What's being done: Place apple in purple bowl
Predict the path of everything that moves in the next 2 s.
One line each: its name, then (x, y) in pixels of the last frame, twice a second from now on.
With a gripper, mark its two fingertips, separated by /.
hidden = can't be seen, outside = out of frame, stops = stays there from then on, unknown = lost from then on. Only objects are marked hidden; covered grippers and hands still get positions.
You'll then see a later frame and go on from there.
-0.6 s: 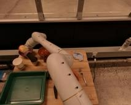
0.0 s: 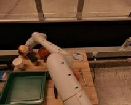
red and yellow apple: (23, 49) (23, 49) (23, 49) (24, 49) (25, 51)
robot's right gripper: (23, 50)/(24, 48) (23, 50)/(24, 48) (22, 53)/(25, 45) stops

